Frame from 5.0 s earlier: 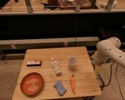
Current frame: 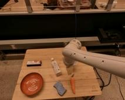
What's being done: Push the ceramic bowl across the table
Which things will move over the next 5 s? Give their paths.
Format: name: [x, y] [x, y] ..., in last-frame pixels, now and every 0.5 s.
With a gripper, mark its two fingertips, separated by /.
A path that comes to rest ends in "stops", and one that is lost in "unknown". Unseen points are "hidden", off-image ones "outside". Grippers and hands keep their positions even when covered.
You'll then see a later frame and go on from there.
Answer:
robot's right gripper: [69, 73]/[63, 60] [65, 73]/[59, 60] [60, 75]/[54, 62] [56, 74]/[51, 64] [52, 75]/[47, 65] [47, 72]/[45, 69] [45, 73]/[44, 72] [42, 74]/[41, 73] [42, 76]/[41, 75] [43, 75]/[43, 74] [45, 76]/[43, 74]

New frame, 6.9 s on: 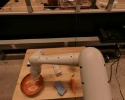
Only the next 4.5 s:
red-brown ceramic bowl: [32, 84] [32, 84] [32, 83] [35, 79] [38, 77] [41, 74] [44, 72] [45, 71] stops
robot's right gripper: [33, 80]/[33, 79] [35, 78]/[35, 77] [38, 76]/[38, 75] [41, 73]/[40, 73] [43, 72]/[43, 71] [47, 69]/[47, 69] [50, 68]/[49, 67] [50, 67]/[50, 67] [51, 67]/[50, 66] [51, 67]/[51, 66]

